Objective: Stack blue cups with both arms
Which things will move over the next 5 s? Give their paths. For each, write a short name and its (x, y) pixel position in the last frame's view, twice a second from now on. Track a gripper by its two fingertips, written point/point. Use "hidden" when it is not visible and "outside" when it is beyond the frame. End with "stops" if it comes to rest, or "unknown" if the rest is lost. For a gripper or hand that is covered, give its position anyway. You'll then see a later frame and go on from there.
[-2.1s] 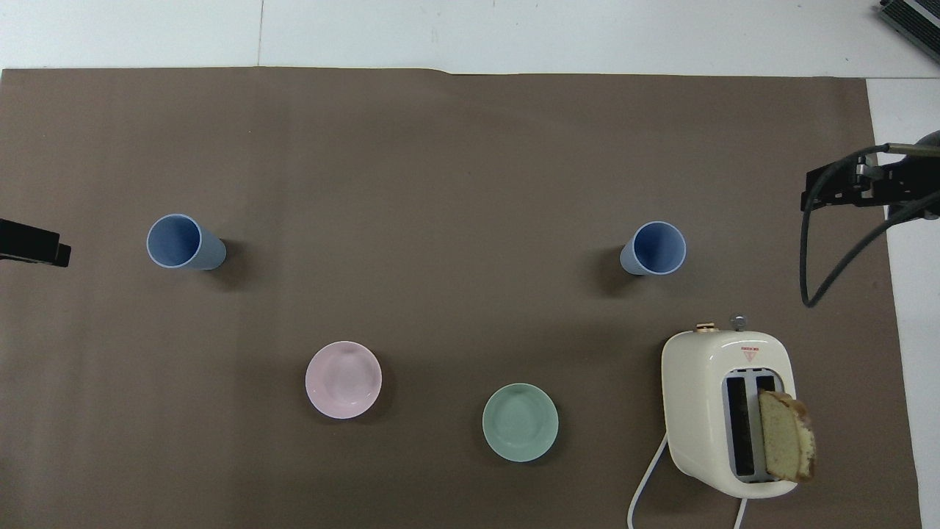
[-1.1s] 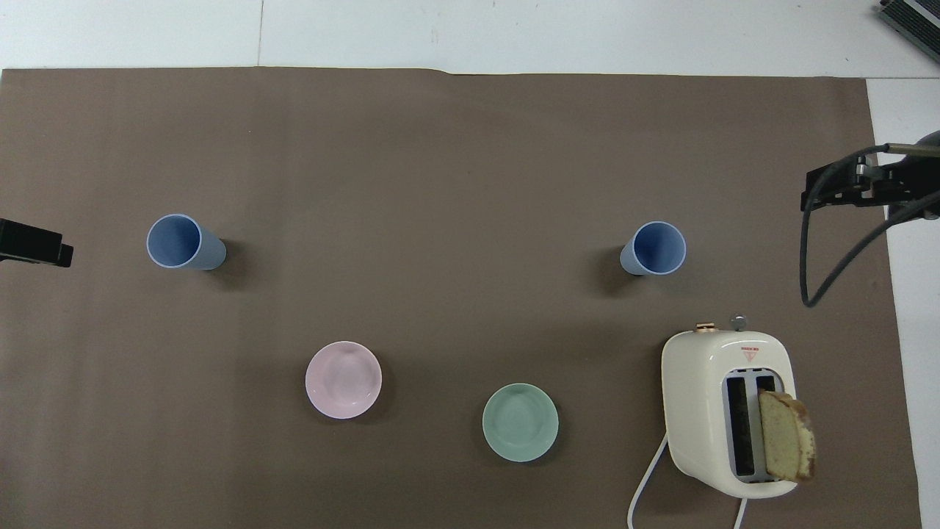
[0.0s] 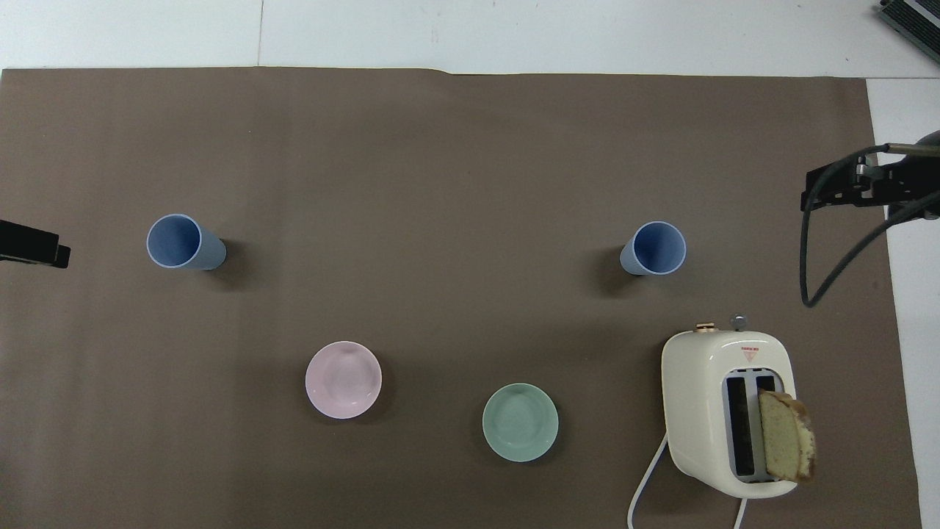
robot's left gripper: (58, 256)/outside (58, 257)/outside (58, 257)/outside (59, 257)/outside (68, 257)/outside (63, 254)/outside (67, 253)/outside (114, 242)/(39, 239) (129, 238)/(63, 235) (159, 226)/(101, 225) (177, 242)/(135, 243)

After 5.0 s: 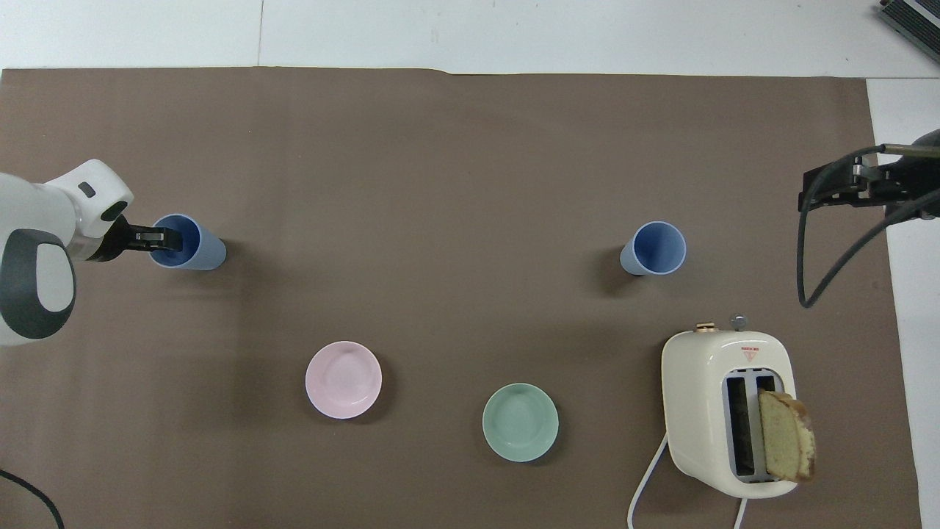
blue cup: (185, 242) (191, 245) (262, 237) (380, 259) stops
robot's left gripper: (176, 243)/(138, 243) (166, 245)/(164, 245) (241, 236)/(238, 235) (359, 258)/(357, 258) (361, 266)/(356, 266) (377, 259)/(329, 262) (290, 243)/(226, 248) (180, 235)/(107, 235) (129, 230)/(49, 224) (132, 243)/(53, 237) (131, 254)/(52, 249)
robot's right gripper: (887, 214)/(805, 203) (887, 214)/(804, 203) (887, 214)/(804, 203) (886, 214)/(804, 203) (886, 214)/(804, 203) (886, 215)/(804, 204) (834, 221)/(762, 212) (772, 230)/(712, 223) (743, 232)/(686, 225) (714, 241)/(661, 235) (677, 245)/(658, 244)

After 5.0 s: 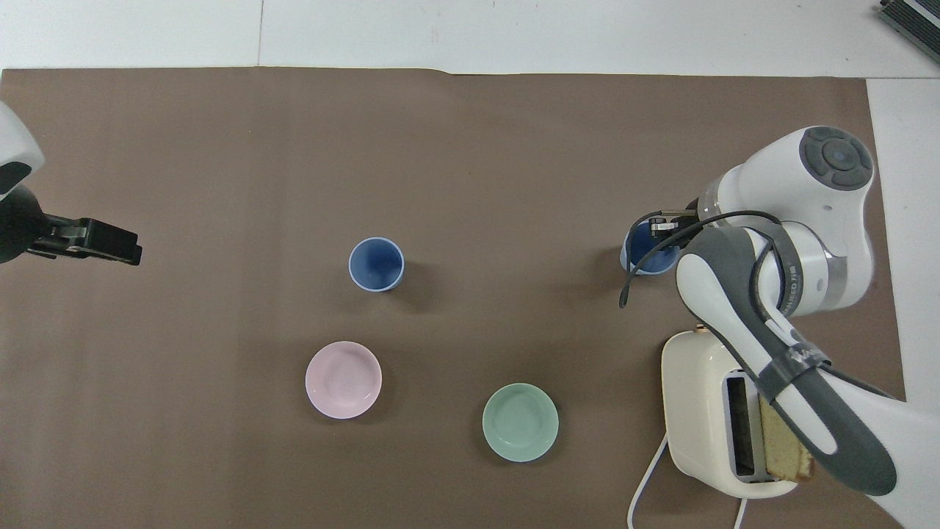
blue cup: (651, 248) (650, 224) (604, 203) (525, 195) (448, 206) (400, 228) (372, 246) (367, 254) (368, 259) (373, 262) (374, 263)
robot's right gripper: (674, 245)/(659, 244) (673, 235)/(671, 235) (647, 197)/(644, 197) (553, 199)/(551, 199) (482, 210)/(479, 210) (428, 224)/(425, 224) (404, 245)/(401, 244) (398, 248)/(395, 248) (399, 252)/(397, 252) (402, 253)/(399, 253) (425, 251)/(378, 251)

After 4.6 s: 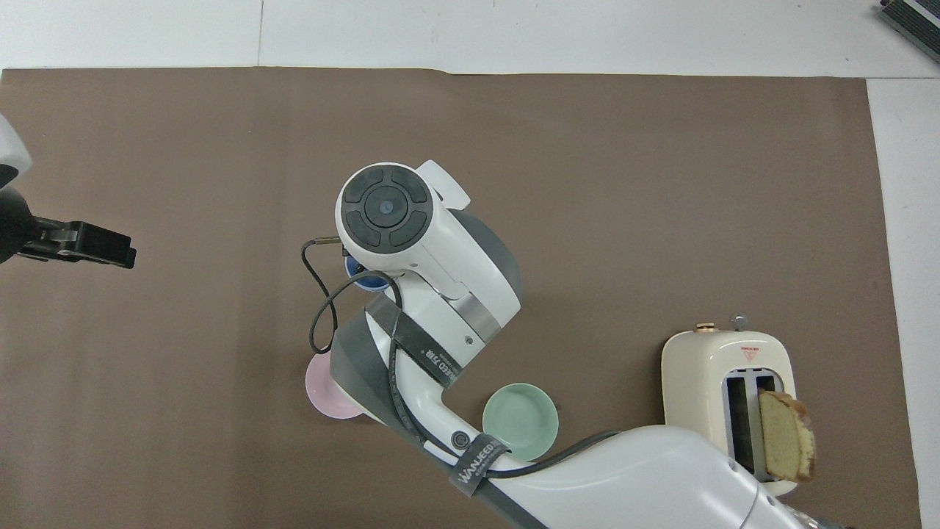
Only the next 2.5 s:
robot's right gripper: (406, 253)/(394, 253) (432, 248)/(374, 247) (512, 215)/(446, 212) (646, 185)/(572, 180) (747, 180)/(666, 177) (848, 178)/(763, 179)

